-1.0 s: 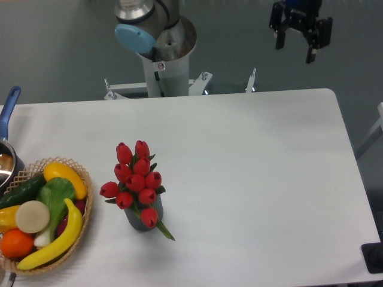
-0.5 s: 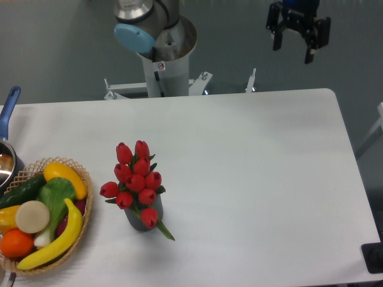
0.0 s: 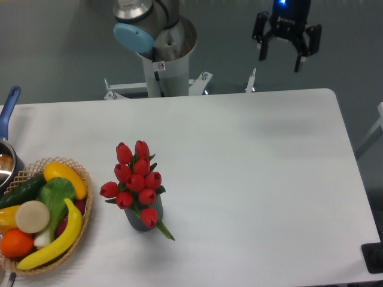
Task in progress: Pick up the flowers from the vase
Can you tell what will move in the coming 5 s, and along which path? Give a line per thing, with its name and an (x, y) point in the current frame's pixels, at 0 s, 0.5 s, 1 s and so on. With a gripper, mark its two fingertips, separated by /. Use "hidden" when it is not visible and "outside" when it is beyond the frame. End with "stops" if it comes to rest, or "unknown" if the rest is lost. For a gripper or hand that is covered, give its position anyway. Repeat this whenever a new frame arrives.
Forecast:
red tulip bouquet: (136, 184) (136, 184) (136, 184) (136, 184) (136, 184) (136, 184) (134, 185) (131, 184) (127, 182) (128, 176) (129, 167)
gripper: (294, 71)/(261, 61) (277, 91)/(240, 81) (250, 137)/(213, 124) (198, 168)/(167, 146) (168, 184)/(142, 157) (155, 191)/(132, 163) (148, 197)/(126, 168) (140, 195)/(128, 179) (141, 193)/(130, 179) (141, 187)/(129, 172) (142, 179)/(128, 164)

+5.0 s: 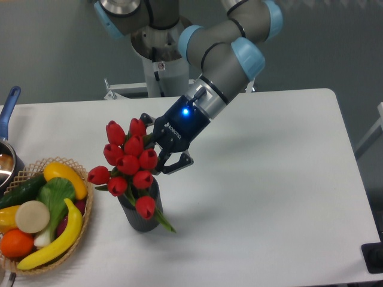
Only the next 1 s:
red tulip bouquet: (129, 167) (136, 151) (139, 138)
gripper: (142, 179)/(128, 164) (145, 170)/(129, 154) (149, 154)/(132, 137)

